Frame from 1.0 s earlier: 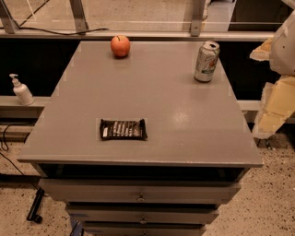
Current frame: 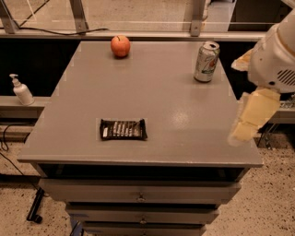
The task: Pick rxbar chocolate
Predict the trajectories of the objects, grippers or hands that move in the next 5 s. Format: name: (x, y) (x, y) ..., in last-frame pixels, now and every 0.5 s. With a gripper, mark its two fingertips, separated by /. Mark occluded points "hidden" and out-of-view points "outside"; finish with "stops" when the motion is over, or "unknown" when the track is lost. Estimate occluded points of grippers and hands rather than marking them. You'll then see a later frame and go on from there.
black chocolate rxbar: (123, 130) (123, 130) (123, 130) (123, 130) (123, 130) (123, 130) (123, 130) (124, 125) (125, 122) (127, 112) (130, 102)
robot gripper: (235, 141)/(234, 66) (208, 146)/(212, 74) (209, 144)/(213, 73) (176, 143)/(187, 79) (149, 141)/(163, 84) (131, 142)/(147, 92) (124, 143)/(139, 100) (124, 134)/(132, 109) (124, 130)/(130, 112) (126, 120)/(132, 103) (128, 110)/(134, 94)

